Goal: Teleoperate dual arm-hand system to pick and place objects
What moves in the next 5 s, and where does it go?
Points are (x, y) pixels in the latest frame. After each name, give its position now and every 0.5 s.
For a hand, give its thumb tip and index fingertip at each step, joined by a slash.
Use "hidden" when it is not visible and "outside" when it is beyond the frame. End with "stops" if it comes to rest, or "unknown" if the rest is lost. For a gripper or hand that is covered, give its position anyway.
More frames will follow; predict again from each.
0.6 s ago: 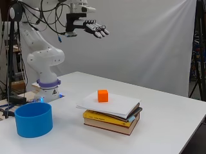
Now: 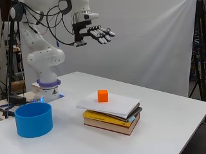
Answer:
orange cube: (103, 96) (103, 96) (103, 96) (103, 96) (103, 94) (104, 77) (81, 49) (47, 79) (40, 97) (36, 111) (35, 117)
five-fingered robot hand: (104, 32)/(115, 36) (105, 50)/(117, 53) (107, 68)/(119, 71) (108, 84)/(120, 87) (106, 90)/(115, 92) (106, 75)/(110, 76) (85, 46)/(87, 46) (54, 76)/(51, 79) (47, 95)/(43, 100) (58, 82)/(52, 92) (77, 41)/(79, 48)

